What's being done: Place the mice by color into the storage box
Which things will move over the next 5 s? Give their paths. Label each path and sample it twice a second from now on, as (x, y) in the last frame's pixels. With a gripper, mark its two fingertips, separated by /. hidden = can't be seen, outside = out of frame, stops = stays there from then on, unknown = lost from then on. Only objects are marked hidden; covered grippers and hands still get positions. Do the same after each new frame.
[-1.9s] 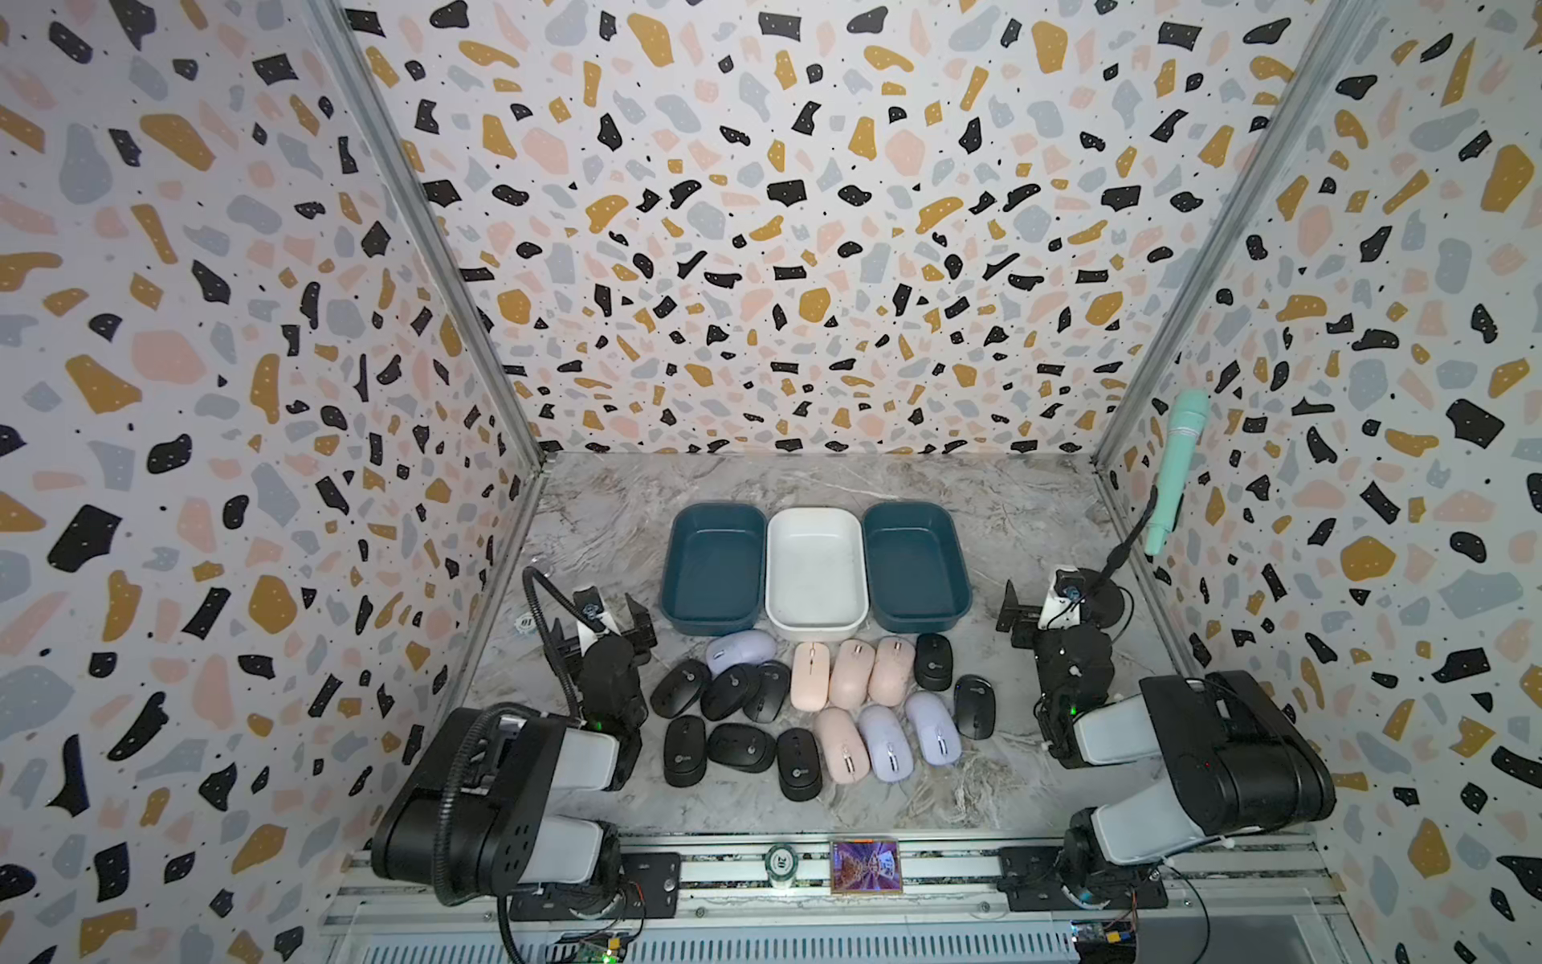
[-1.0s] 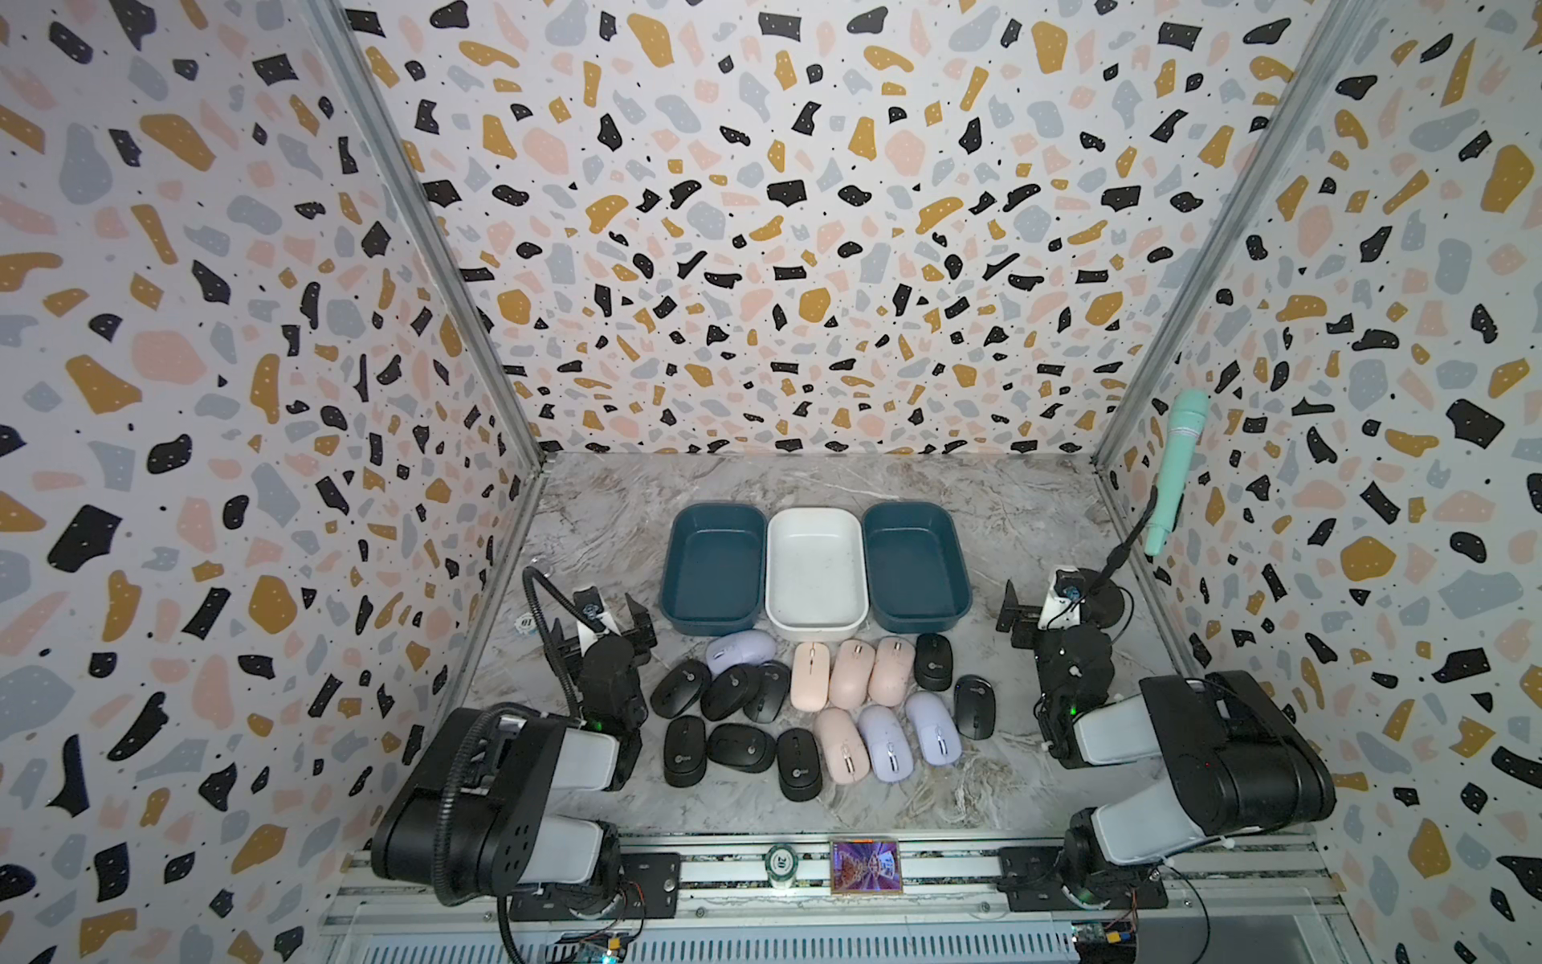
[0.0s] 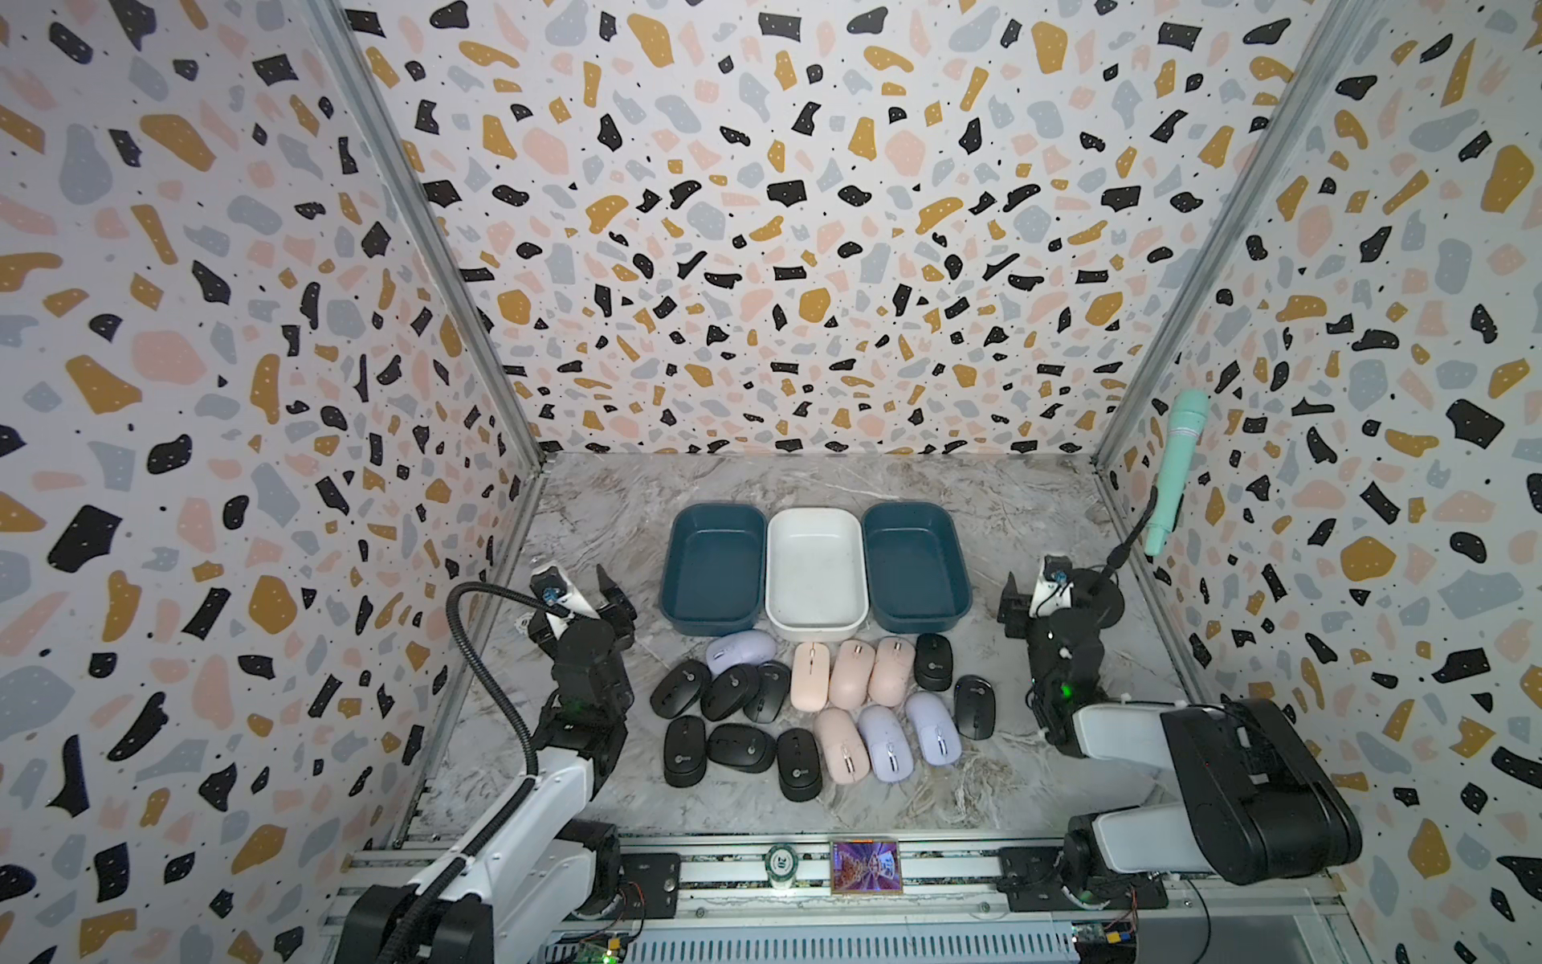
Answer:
lavender computer mouse: (935, 728) (935, 728) (935, 728) (935, 728) (935, 728) (935, 728) (935, 728) (933, 728) (932, 728) (929, 710) (924, 691)
robot's left gripper: (548, 594)/(596, 570) (563, 563)/(612, 542) (623, 568)/(673, 558) (624, 563)/(677, 555) (622, 564)/(675, 556) (622, 564)/(676, 557) (623, 565)/(676, 558) (623, 565)/(676, 559) (623, 565)/(675, 559) (632, 564)/(684, 559) (640, 557)/(691, 553)
robot's right gripper: (1011, 574)/(1061, 578) (957, 544)/(1003, 540) (893, 657)/(934, 643) (902, 712)/(943, 700) (908, 726)/(949, 716) (913, 737)/(954, 729) (911, 735)/(950, 727) (909, 730)/(944, 723) (911, 729)/(946, 722) (906, 705)/(942, 699) (900, 690)/(937, 685)

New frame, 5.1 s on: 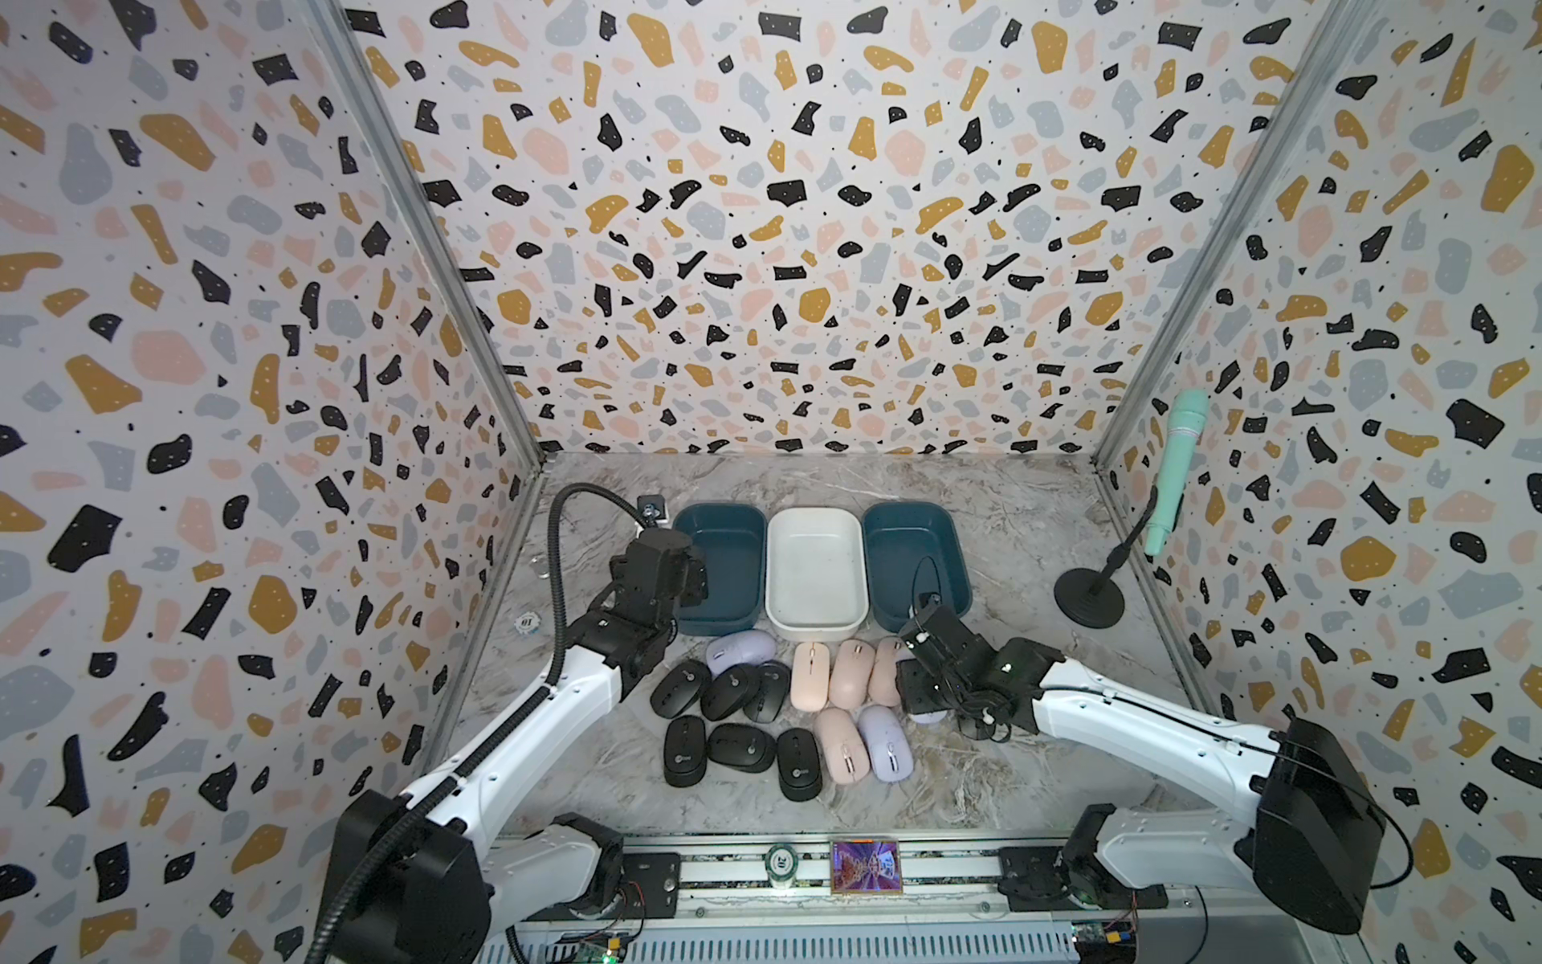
lavender computer mouse: (923, 687) (920, 643) (932, 595) (930, 558) (914, 548) (899, 557) stops
robot's left gripper: (640, 557)/(691, 553) (636, 556)/(687, 551) (632, 545)/(684, 539) (624, 531)/(678, 522) (626, 536)/(679, 527) (625, 541)/(678, 533) (619, 540)/(673, 531) (618, 540)/(672, 531) (622, 539)/(676, 530) (633, 540)/(686, 533) (665, 546)/(715, 544)
robot's right gripper: (899, 684)/(935, 678) (899, 643)/(935, 640) (916, 590)/(951, 589) (912, 554)/(945, 553) (895, 545)/(927, 543) (880, 558)/(909, 556) (872, 556)/(905, 554) (877, 537)/(912, 535) (877, 565)/(915, 557) (875, 659)/(914, 649) (871, 733)/(910, 721)

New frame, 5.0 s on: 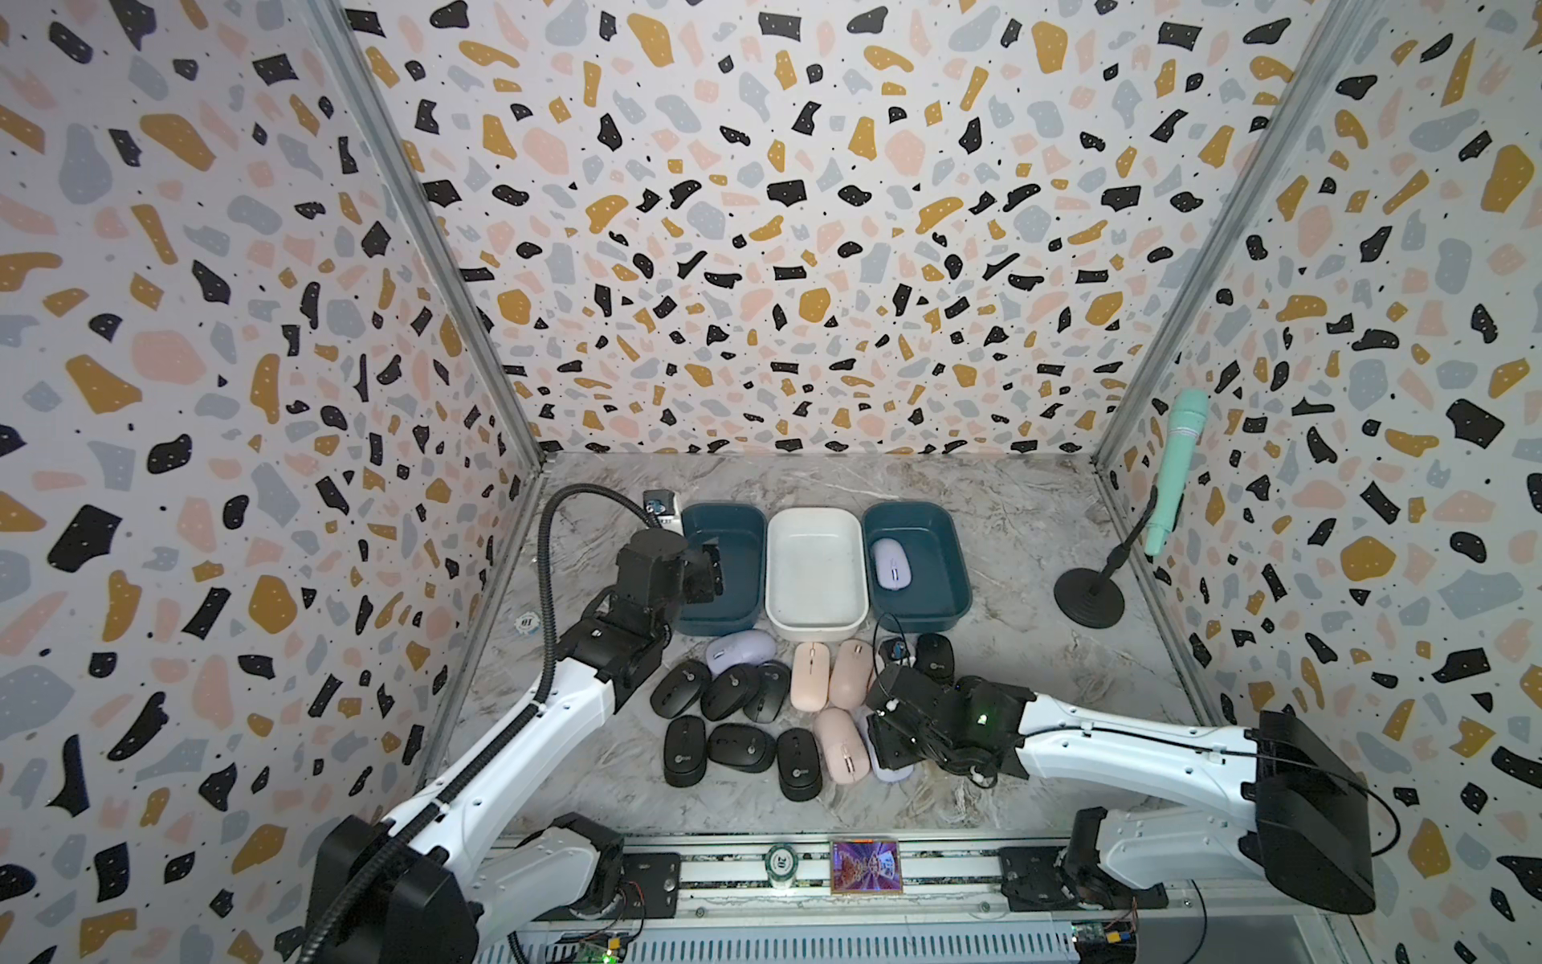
lavender computer mouse: (884, 742) (884, 742) hidden hidden (898, 702) (916, 637) (932, 562) (925, 542) stops
robot's right gripper: (871, 733)/(910, 721) (871, 751)/(909, 739) (874, 756)/(911, 744) (875, 755)/(910, 743) (883, 715)/(920, 708) (920, 625)/(957, 625) (917, 570)/(951, 569) (911, 549)/(943, 547) stops

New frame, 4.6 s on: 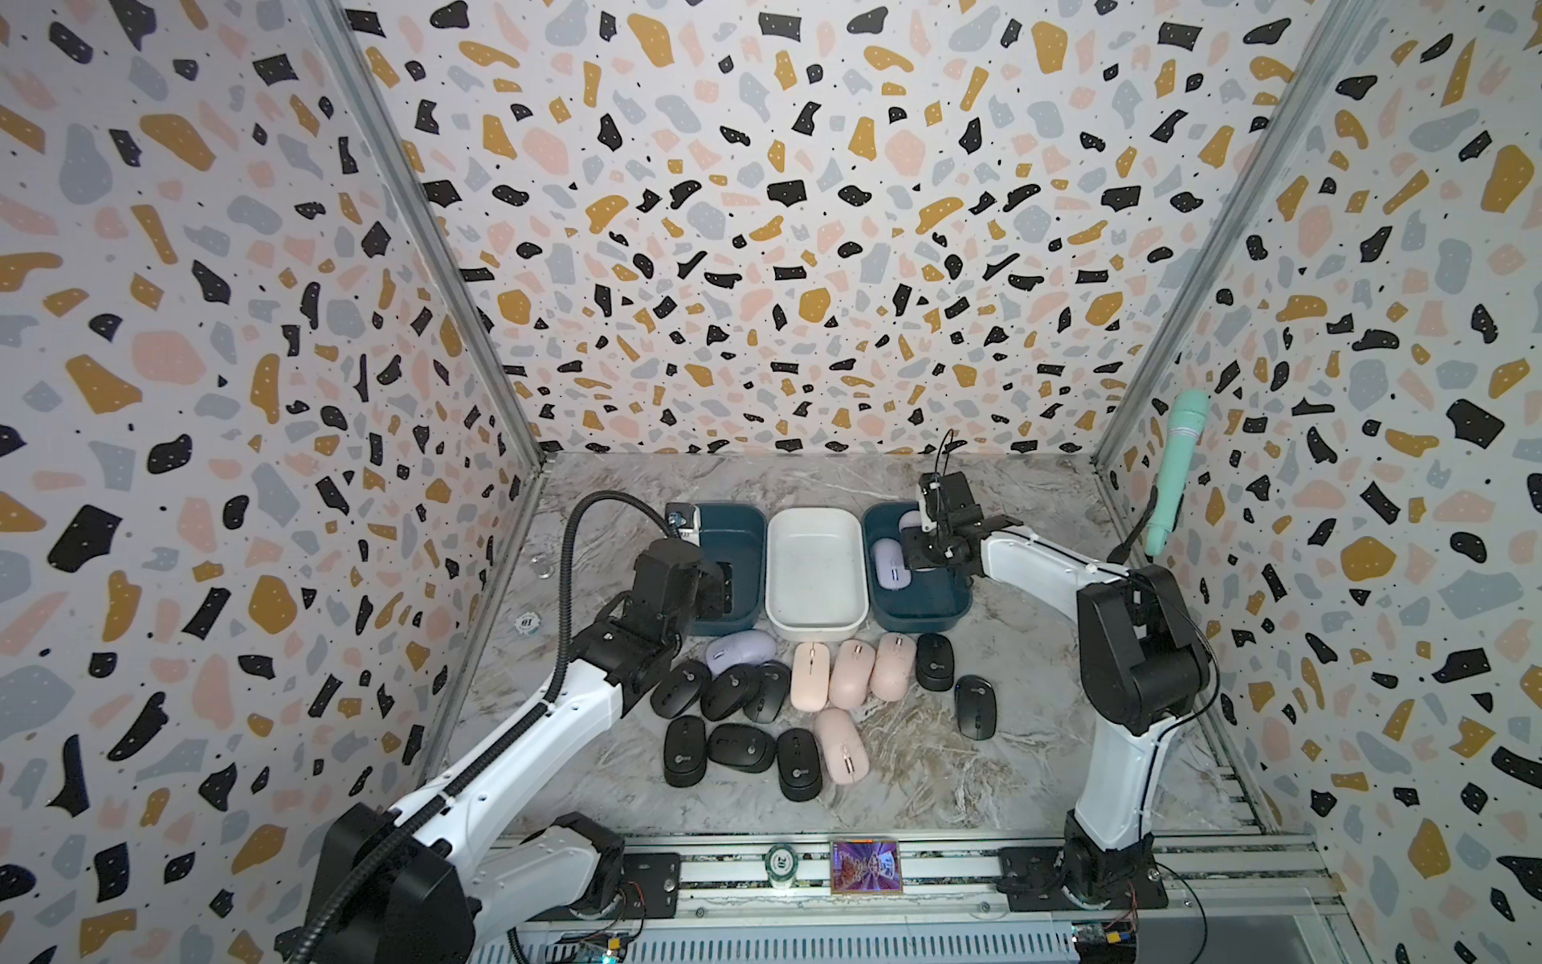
robot's right gripper: (904, 548)/(936, 545) (907, 556)/(939, 553) (906, 559)/(937, 555) (902, 551)/(938, 547) (906, 534)/(946, 528) (840, 698)/(880, 680) (828, 742)/(868, 727) (821, 750)/(859, 734) (827, 750)/(861, 735) (823, 754)/(861, 739) (829, 743)/(863, 730)

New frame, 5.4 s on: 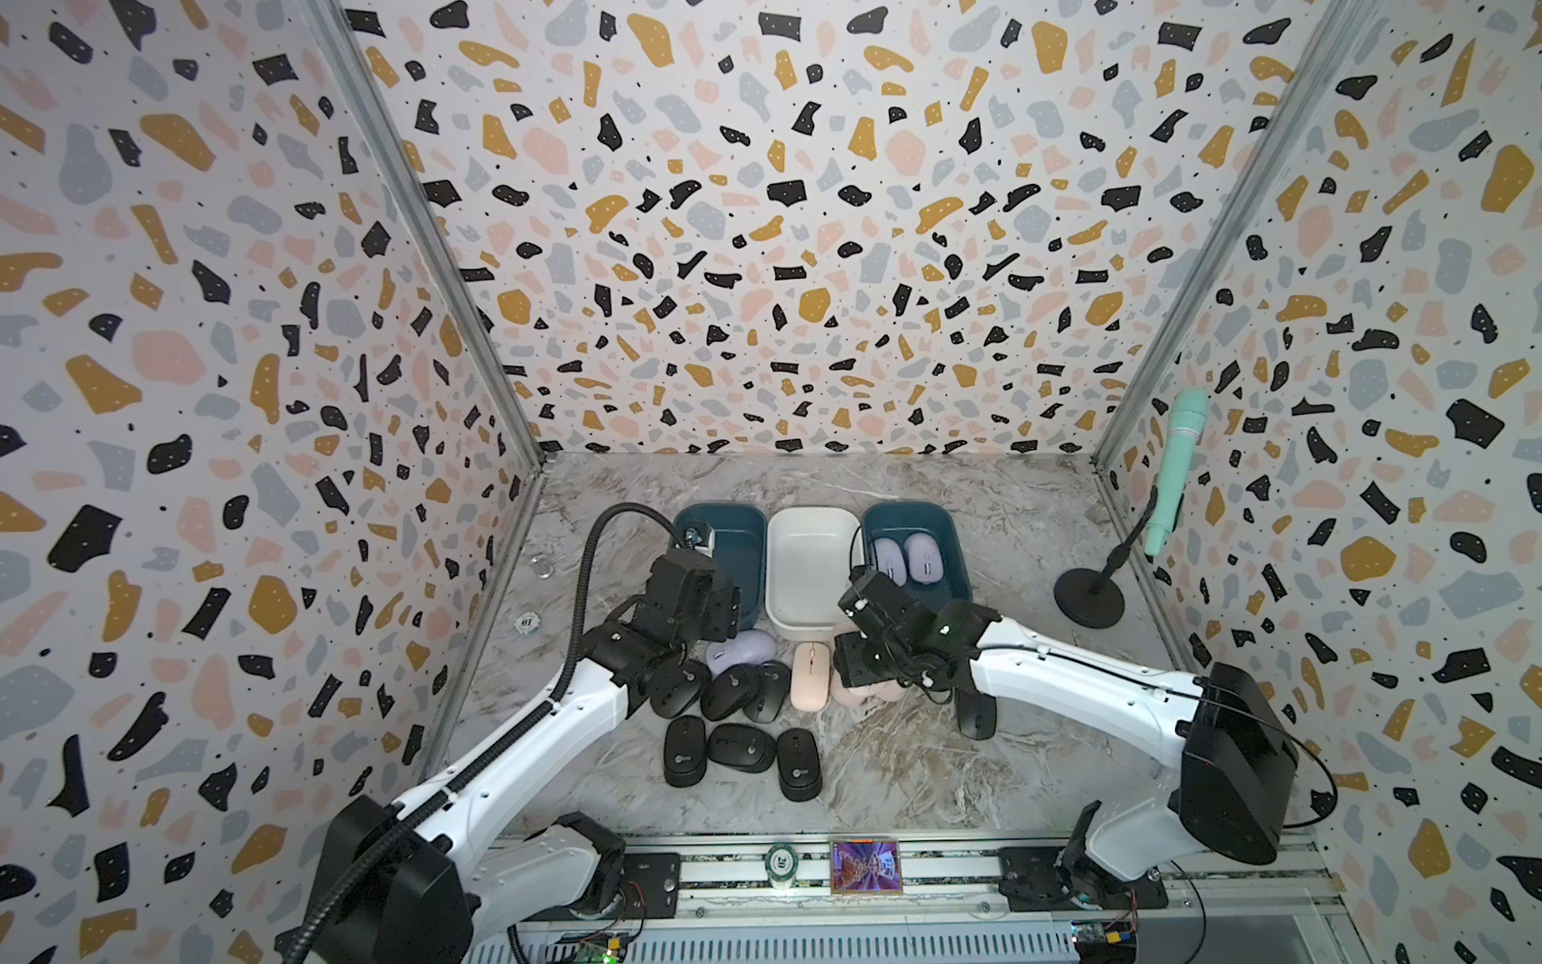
pink computer mouse: (860, 658) (872, 542) (834, 535) (806, 547) (802, 556) stops
robot's left gripper: (683, 586)/(734, 593) (681, 577)/(732, 585) (677, 576)/(729, 583) (676, 576)/(728, 583) (679, 576)/(731, 584) (679, 574)/(731, 582) (679, 574)/(731, 582) (682, 566)/(734, 576) (702, 546)/(752, 558) stops
robot's right gripper: (837, 659)/(872, 652) (845, 541)/(878, 537) (807, 535)/(837, 530) (784, 549)/(812, 543) (782, 560)/(810, 554) (778, 558)/(811, 551) (781, 522)/(818, 515) (792, 528)/(829, 520) (827, 592)/(863, 582) (876, 642)/(908, 639) (879, 663)/(911, 661)

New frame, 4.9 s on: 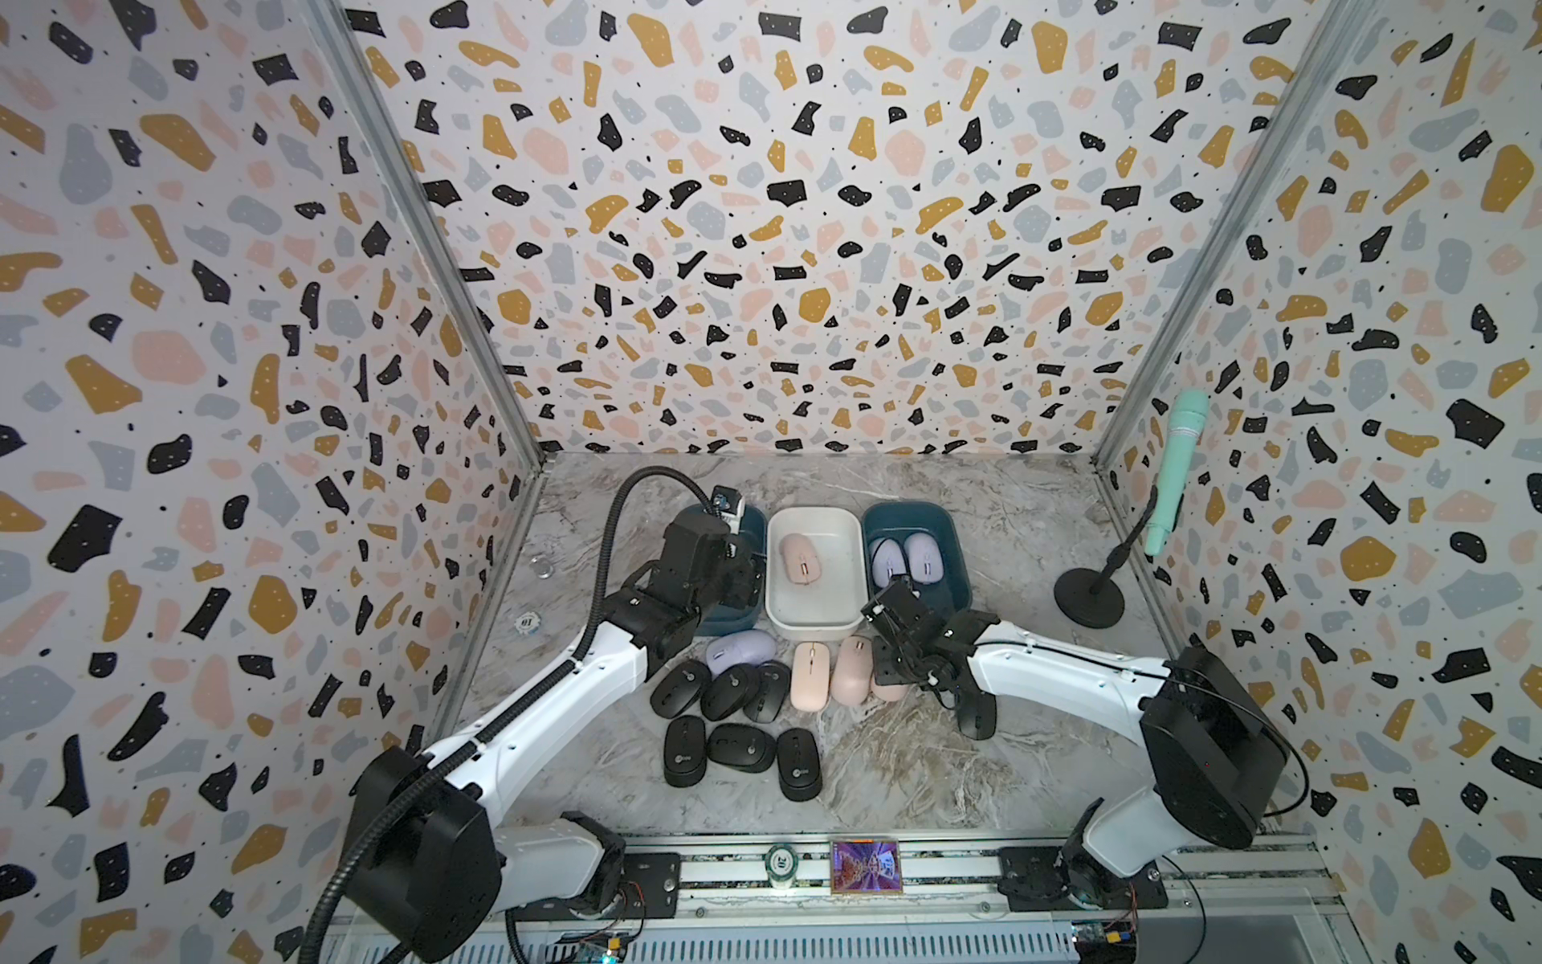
pink computer mouse: (891, 670) (891, 670) (891, 670) (893, 671) (897, 674) (900, 677) (898, 681) (888, 672) (873, 608) (845, 557) (828, 546)
robot's right gripper: (879, 660)/(911, 658) (878, 666)/(912, 664) (875, 663)/(911, 662) (874, 664)/(911, 664) (873, 667)/(907, 666) (880, 677)/(915, 676) (877, 680)/(912, 680) (869, 679)/(905, 677) (854, 615)/(889, 612) (821, 545)/(853, 540) (803, 548)/(833, 542)

